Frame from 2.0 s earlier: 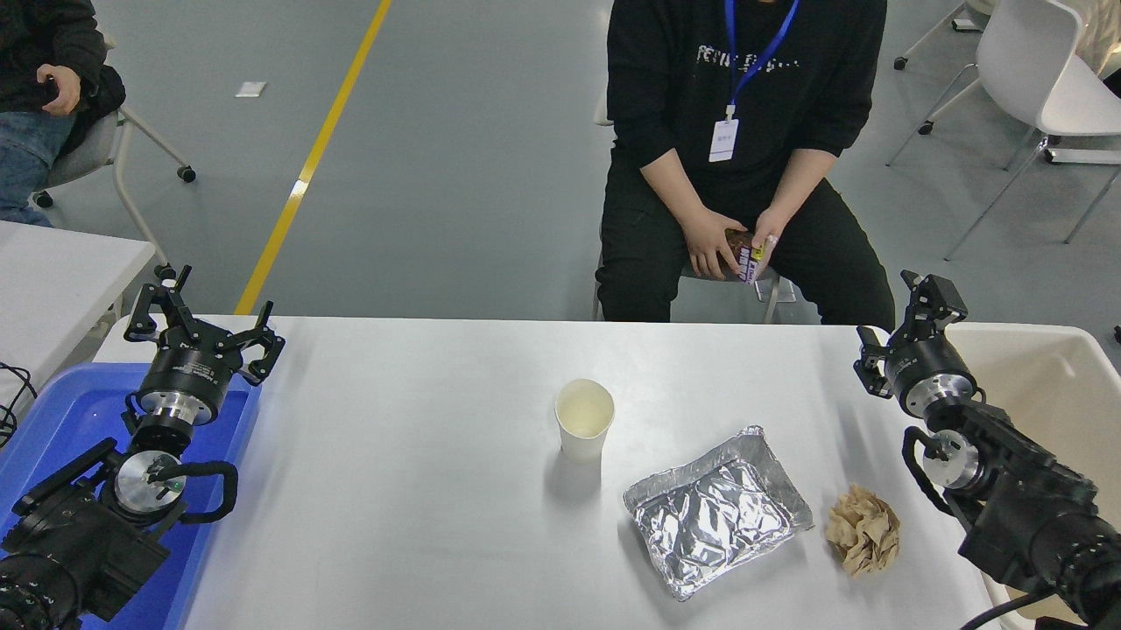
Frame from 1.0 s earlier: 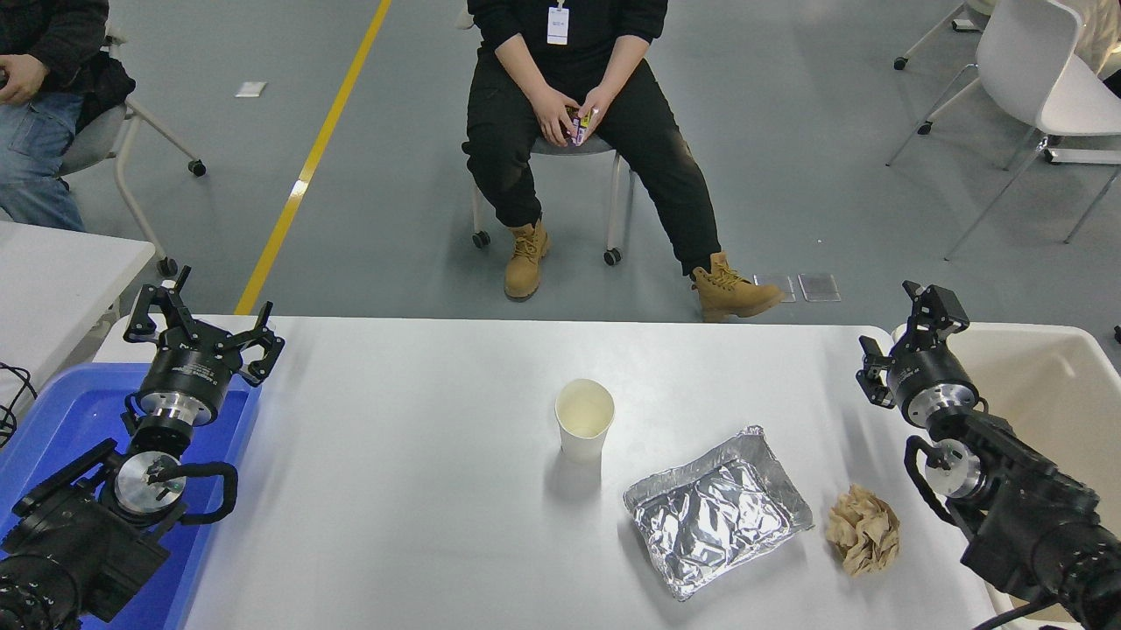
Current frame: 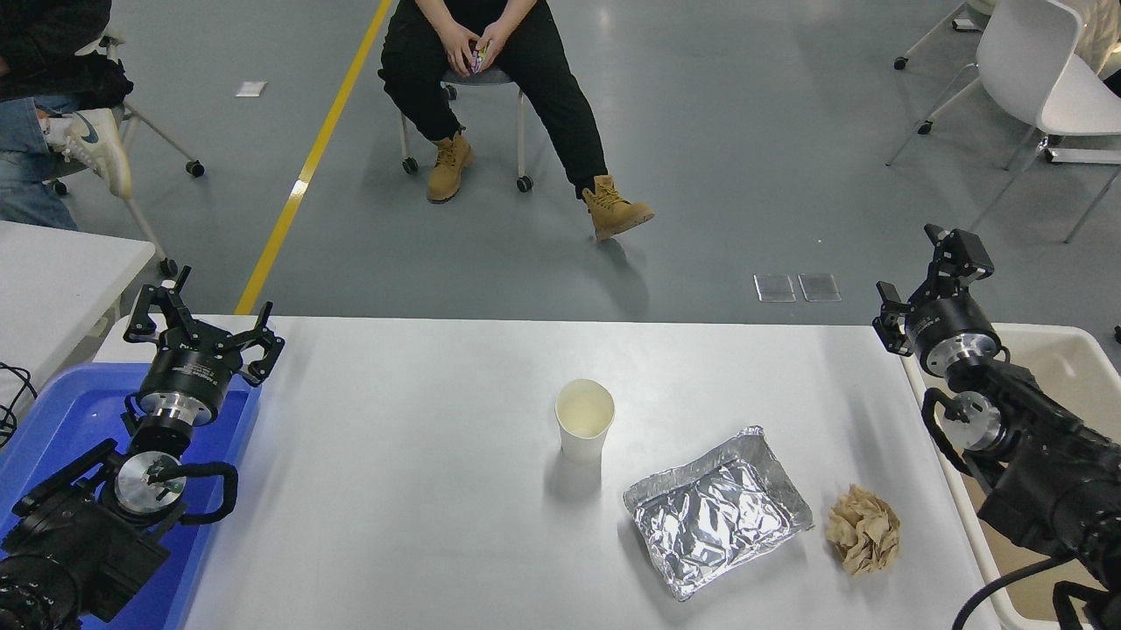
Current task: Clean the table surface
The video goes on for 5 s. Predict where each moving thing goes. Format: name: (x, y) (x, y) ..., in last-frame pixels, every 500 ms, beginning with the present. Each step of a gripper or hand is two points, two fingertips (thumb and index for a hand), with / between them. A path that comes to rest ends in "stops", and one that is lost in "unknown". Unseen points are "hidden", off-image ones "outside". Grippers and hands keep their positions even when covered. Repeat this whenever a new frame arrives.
right gripper: (881, 283)/(930, 227) (859, 244)/(890, 186) (795, 193)/(779, 136) (691, 237)/(686, 220) (586, 326)/(588, 332) (581, 365)/(587, 373) (605, 394)/(612, 403) (611, 394)/(618, 403) (601, 386)/(608, 395) (602, 392)/(609, 400) (591, 413)/(599, 423)
left hand: (478, 37)/(473, 65) (448, 19)/(442, 44) (421, 6)/(416, 27) (402, 1)/(398, 19) (396, 0)/(393, 13) (400, 1)/(395, 13) (392, 5)/(384, 19) (364, 16)/(358, 30) (345, 36)/(344, 55) (338, 67)/(332, 91) (302, 84)/(288, 108)
right hand: (480, 44)/(480, 67) (450, 25)/(448, 45) (424, 9)/(421, 29) (407, 3)/(404, 20) (405, 0)/(400, 15) (410, 1)/(405, 17) (410, 6)/(404, 23) (390, 14)/(383, 32) (364, 34)/(361, 57) (341, 76)/(346, 94) (294, 98)/(297, 117)

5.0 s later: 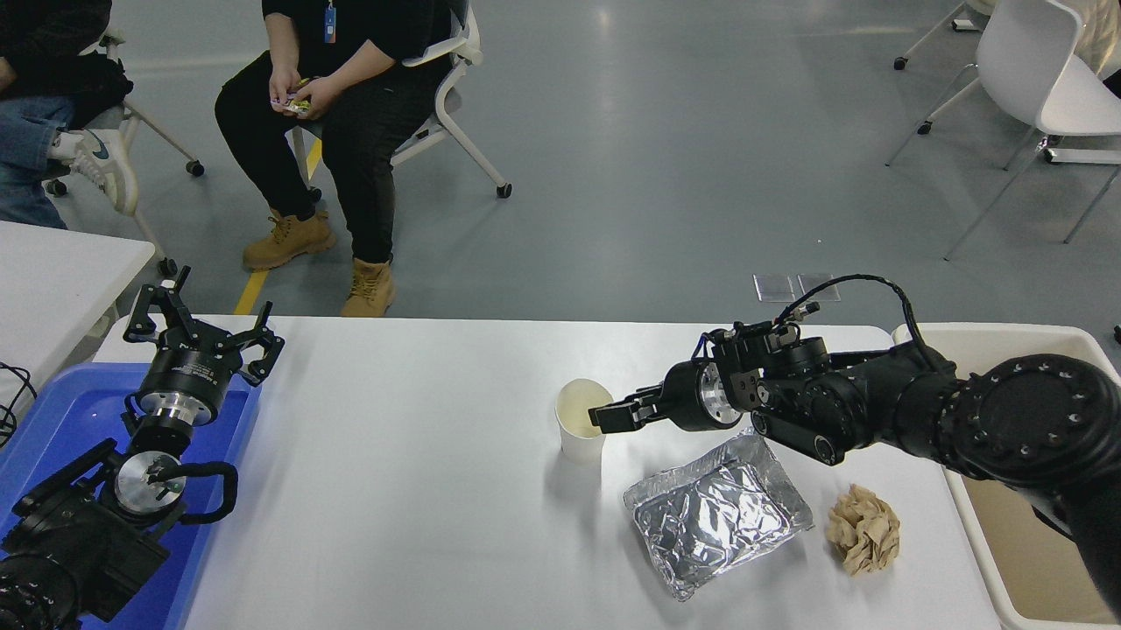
white paper cup: (583, 418) (599, 428) (603, 419) (580, 352) (804, 263) (1012, 243) (1097, 301) (1112, 382) (1084, 437) (1055, 464) (1046, 474)
right gripper: (590, 413)/(599, 423) (605, 433)/(614, 443) (618, 411)/(626, 419) (597, 348)/(606, 353) (815, 270)/(823, 274) (1014, 256)/(1021, 259) outside outside (1094, 439)/(1097, 444) (1052, 458)/(1050, 466) (1041, 443)/(1037, 451)
left hand: (301, 84)/(287, 108) (266, 100)/(251, 122) (252, 113)/(236, 133) (280, 136)/(261, 159) (357, 165)/(338, 186) (439, 186)/(418, 205) (527, 209)/(506, 228) (609, 221)/(587, 236) (650, 221)/(629, 240) (665, 214)/(646, 232) (678, 207)/(658, 223)
right hand: (292, 98)/(296, 117) (257, 111)/(267, 130) (242, 125)/(250, 145) (268, 154)/(273, 173) (344, 178)/(349, 199) (434, 202)/(432, 225) (529, 223)/(524, 244) (610, 236)/(602, 259) (654, 236)/(649, 261) (673, 229)/(666, 253) (675, 235)/(672, 259)

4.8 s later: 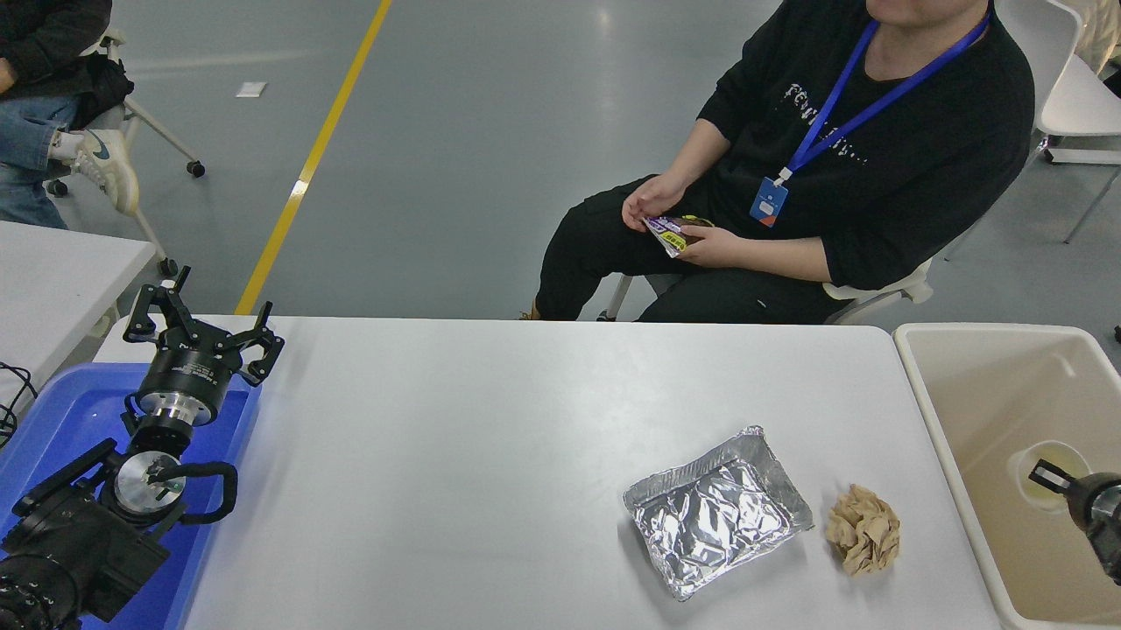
right gripper: (1037, 466)/(1033, 474) (1047, 411)/(1041, 419) (1062, 340)/(1062, 341) (1025, 277)/(1052, 228) (928, 232)/(977, 163) (853, 229)/(910, 166) (820, 262)/(877, 205) (818, 264)/(873, 209) (847, 237)/(862, 173) (825, 246)/(831, 216) (782, 302)/(787, 308)
left hand: (660, 208)/(638, 224) (702, 206)/(686, 221) (736, 202)/(727, 217) (781, 131)/(773, 146) (753, 122)/(736, 138) (743, 152)/(722, 169) (792, 159)/(771, 175) (831, 161)/(811, 178) (841, 164)/(822, 181) (811, 166)/(793, 184) (758, 173)/(740, 190)
right hand: (683, 231)/(678, 256) (663, 240)/(664, 263) (651, 243)/(659, 266) (690, 210)/(696, 233) (716, 180)/(719, 203) (739, 175)/(739, 197) (786, 173)/(782, 195) (829, 170)/(819, 193) (844, 174)/(832, 194) (815, 174)/(802, 194) (761, 177)/(747, 199)

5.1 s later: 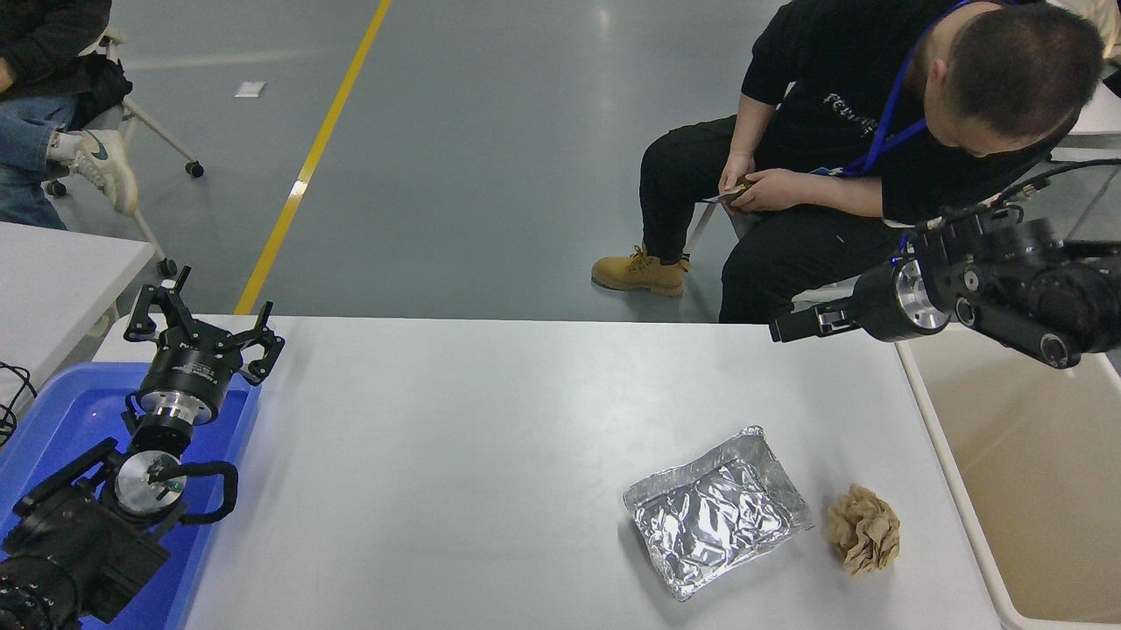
aluminum foil tray: (716, 511) (716, 511) (716, 511) (716, 511) (716, 511) (713, 510) (702, 487) (690, 409) (713, 301) (837, 213) (1012, 197)
right gripper: (772, 326)/(776, 334) (786, 431)/(795, 441) (759, 460)/(769, 470) (759, 474)/(769, 484) (755, 487)/(765, 497) (761, 491)/(769, 500) (757, 473)/(764, 481) (745, 410)/(752, 417) (765, 323)/(772, 328) (878, 258)/(885, 262) (1046, 259)/(1053, 264)
left hand: (743, 175)/(725, 193) (703, 189)/(687, 208) (675, 201)/(663, 218) (657, 192)/(646, 208) (663, 192)/(650, 208) (659, 163)/(646, 179) (626, 120)/(615, 139) (583, 82)/(572, 100) (544, 50)/(534, 68) (513, 28)/(505, 46) (498, 18)/(490, 36)
right hand: (746, 178)/(732, 201) (708, 194)/(694, 220) (683, 203)/(673, 231) (670, 196)/(658, 220) (670, 186)/(666, 211) (663, 154)/(663, 179) (627, 109)/(631, 133) (580, 69)/(585, 92) (542, 38)/(545, 61) (514, 17)/(515, 40) (498, 6)/(501, 29)

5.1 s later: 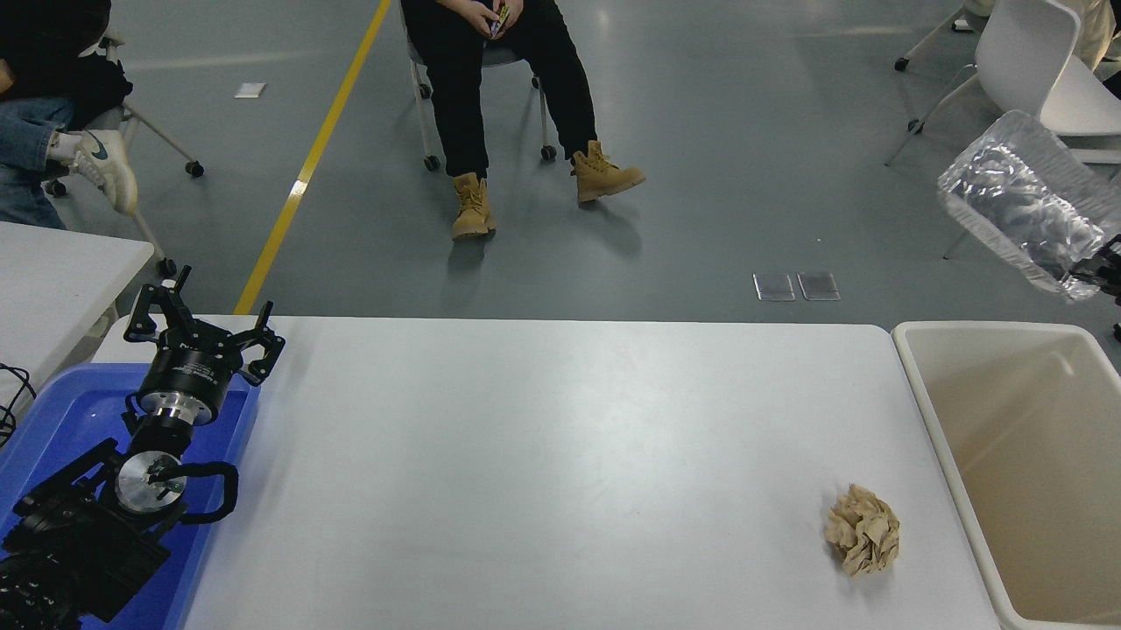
aluminum foil tray: (1035, 205) (1118, 262) (1114, 345) (1078, 411) (1053, 444) (1041, 455) hidden hidden hidden hidden hidden
right gripper: (1074, 268)/(1081, 273) outside outside (1110, 460)/(1114, 466) (1096, 472)/(1097, 480) (1096, 472)/(1091, 483) (1096, 426)/(1091, 435) outside (1047, 203)/(1114, 130) (950, 135)/(1036, 69) (879, 241)/(955, 191)
left hand: (496, 18)/(489, 35) (490, 23)/(478, 40) (492, 38)/(485, 56) (469, 60)/(458, 75) (427, 91)/(420, 107) (387, 117)/(382, 134) (327, 163)/(322, 179) (294, 205)/(288, 224) (287, 205)/(278, 222) (317, 189)/(298, 208) (435, 42)/(418, 5)
right hand: (496, 5)/(499, 28) (497, 17)/(501, 33) (497, 35)/(494, 54) (477, 61)/(469, 79) (440, 95)/(428, 113) (400, 117)/(389, 138) (339, 165)/(331, 184) (304, 204)/(295, 228) (289, 208)/(286, 231) (313, 200)/(311, 221) (415, 198)/(418, 220)

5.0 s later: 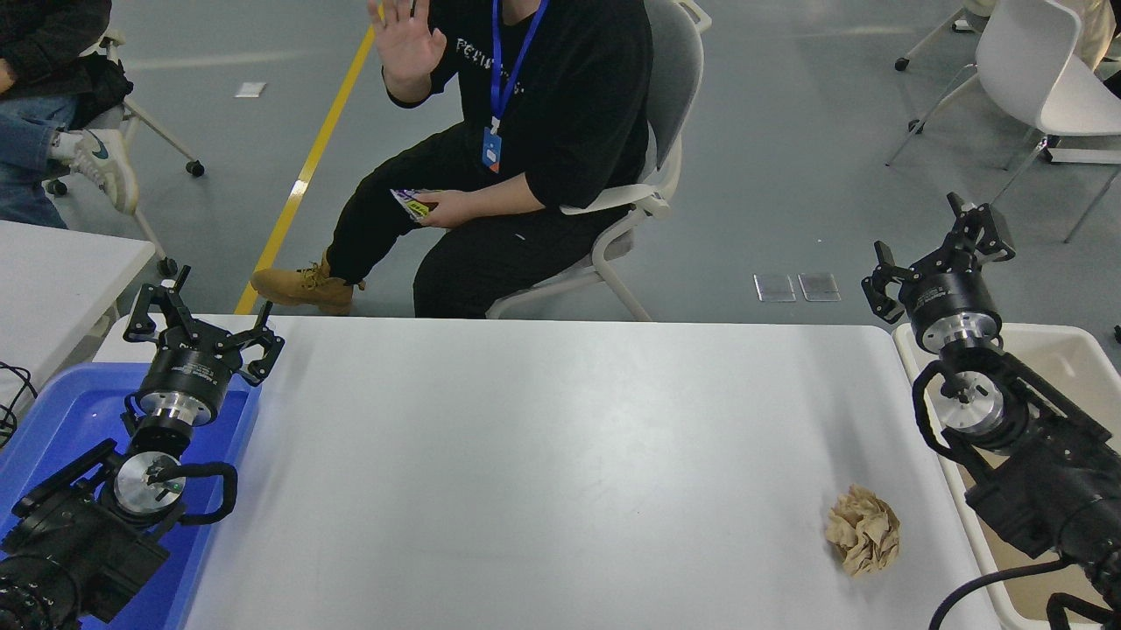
right gripper: (878, 243)/(953, 194) (869, 262)/(940, 215) (898, 250)/(962, 198) (963, 217)/(1014, 152) (976, 241)/(982, 189) (925, 308)/(920, 296) (879, 396)/(886, 403) (855, 490)/(867, 499) (851, 525)/(864, 535) (840, 537)/(852, 546) (835, 539)/(848, 546)
left hand: (438, 38)/(420, 0) (577, 19)/(561, 0) (668, 57)/(651, 47) (723, 156)/(707, 161) (772, 203)/(753, 214) (806, 209)/(784, 222) (825, 210)/(802, 221) (839, 207)/(814, 219) stops
right hand: (417, 198)/(420, 220) (505, 204)/(505, 225) (586, 207)/(587, 230) (664, 213)/(667, 237) (731, 215)/(726, 238) (771, 216)/(761, 237) (790, 218)/(778, 237) (805, 216)/(791, 235) stops

